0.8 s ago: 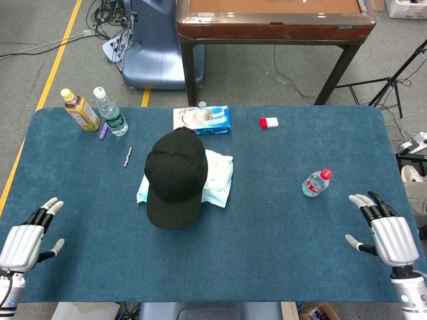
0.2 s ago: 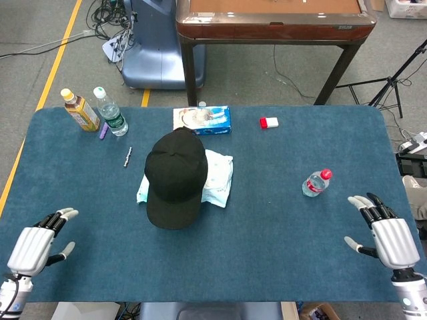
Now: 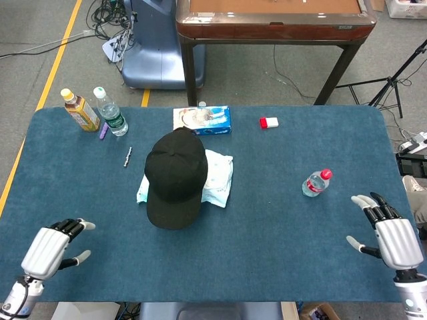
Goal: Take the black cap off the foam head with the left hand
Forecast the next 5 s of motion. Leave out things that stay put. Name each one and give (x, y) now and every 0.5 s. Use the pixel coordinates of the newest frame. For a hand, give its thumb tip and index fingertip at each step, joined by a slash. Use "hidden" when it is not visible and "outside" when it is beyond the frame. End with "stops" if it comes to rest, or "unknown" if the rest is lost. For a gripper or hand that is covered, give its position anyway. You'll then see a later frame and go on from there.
black cap: (175, 178) (175, 178) (175, 178) (175, 178) (176, 178) (176, 177) (176, 176) (176, 175) (176, 174) (175, 171) (176, 165)
left robot hand: (89, 252)/(95, 227) (129, 249)/(130, 233) (154, 241)/(156, 229) (169, 235)/(171, 225) (175, 230)/(175, 218) (173, 225)/(174, 212) (172, 222)/(173, 212) (171, 220)/(172, 213) (169, 218)/(171, 213) (167, 212)/(167, 207) (168, 200)/(170, 195)
right robot hand: (347, 237)/(352, 197) (352, 234)/(358, 194) (357, 232)/(364, 192) (363, 230)/(373, 190) stops

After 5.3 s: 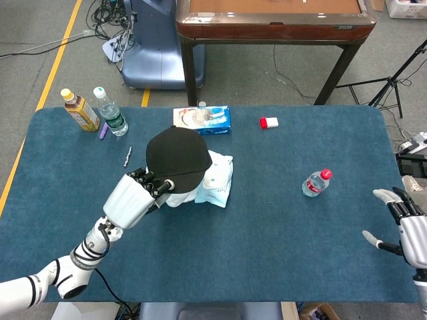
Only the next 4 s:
black cap: (178, 160) (179, 149) (179, 135) (168, 119) (137, 123) (124, 141) (115, 161) (111, 179) (112, 188)
left robot hand: (171, 191)/(173, 186) (175, 173)/(176, 168) (178, 155)/(179, 150) (163, 136)/(163, 130) (133, 139)/(135, 133) (113, 159)/(115, 154) (101, 186)/(103, 181) (99, 209)/(102, 203) (101, 217)/(107, 206)

